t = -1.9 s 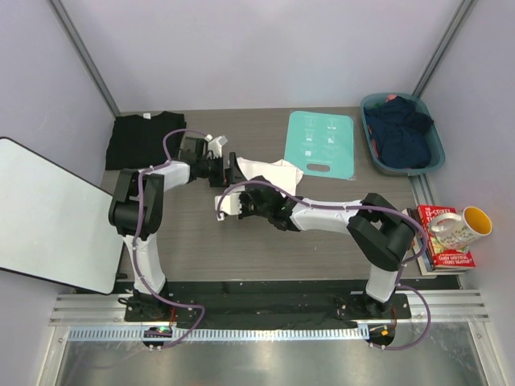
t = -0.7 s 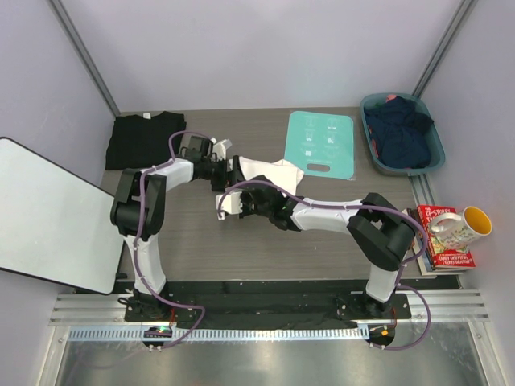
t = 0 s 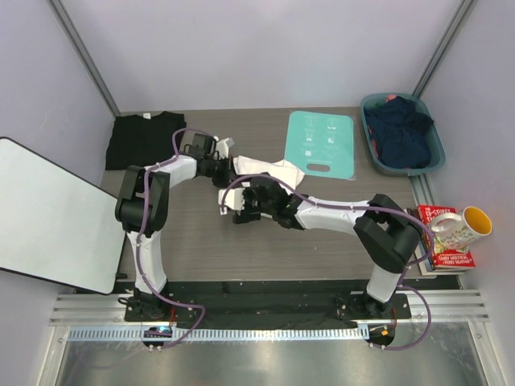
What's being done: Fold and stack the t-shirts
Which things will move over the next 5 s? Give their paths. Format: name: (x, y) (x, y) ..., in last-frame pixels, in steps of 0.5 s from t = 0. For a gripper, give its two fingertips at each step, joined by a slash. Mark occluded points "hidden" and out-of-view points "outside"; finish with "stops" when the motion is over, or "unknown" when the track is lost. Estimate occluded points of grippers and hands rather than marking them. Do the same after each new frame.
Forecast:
white t-shirt: (266, 185) (251, 177) (225, 156) (202, 145) (181, 136) (155, 124) (140, 121) (138, 124) (164, 112) (168, 113) (170, 121)
robot's left gripper: (242, 188)/(242, 187) (234, 171)/(234, 171) (208, 149)/(208, 149) (183, 132)/(183, 132) (163, 122)/(164, 122) (130, 115)/(130, 115) (118, 102)/(119, 102) (126, 115)/(126, 115) (167, 98)/(168, 98) (147, 97)/(148, 97) (168, 105)/(169, 105)
robot's right gripper: (244, 205)/(246, 179) (269, 174)/(286, 151) (286, 175)/(304, 153) stops

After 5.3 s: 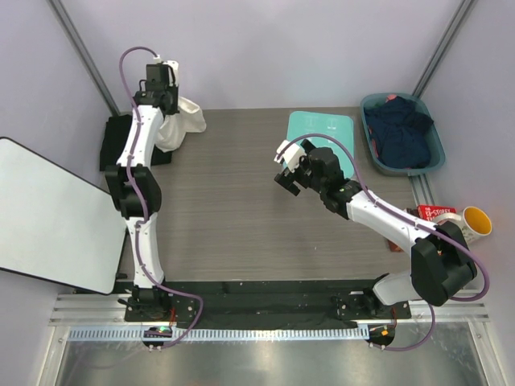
white t-shirt: (177, 122) (189, 111) (165, 119) (150, 133) stops
robot's left gripper: (170, 108)/(170, 108) (178, 94)/(178, 94) (146, 109)/(146, 109) (121, 140)/(144, 139) (108, 134)/(134, 132) (138, 135)/(160, 141) (157, 123)/(160, 126) (154, 128)/(161, 136) (152, 136)/(152, 136) (137, 118)/(143, 126) (126, 111)/(132, 119)
robot's right gripper: (287, 177)/(304, 154) (285, 177)/(302, 154) (286, 180)/(303, 157) (283, 181)/(298, 157) (282, 186)/(296, 162) stops

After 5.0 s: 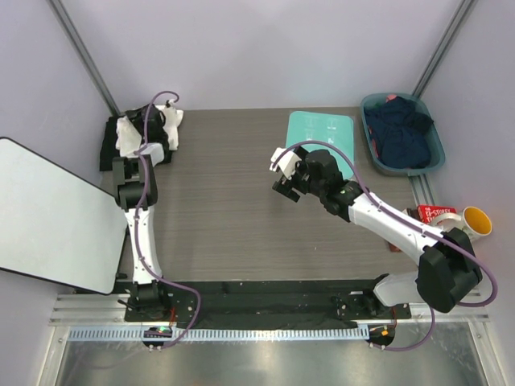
robot's left gripper: (128, 113)/(133, 120) (119, 107)/(125, 114) (115, 110)/(122, 120) (109, 113)/(121, 127) (113, 117)/(129, 132) (128, 142)/(141, 161) (127, 139)/(137, 156) (128, 154)/(128, 154) (119, 146)/(119, 146) (114, 147)/(115, 149) (109, 132)/(132, 148)
robot's right gripper: (284, 185)/(297, 161) (283, 190)/(296, 167) (276, 181)/(288, 158) (276, 183)/(287, 160) (278, 188)/(289, 165) (280, 190)/(291, 166) (277, 186)/(287, 163) stops

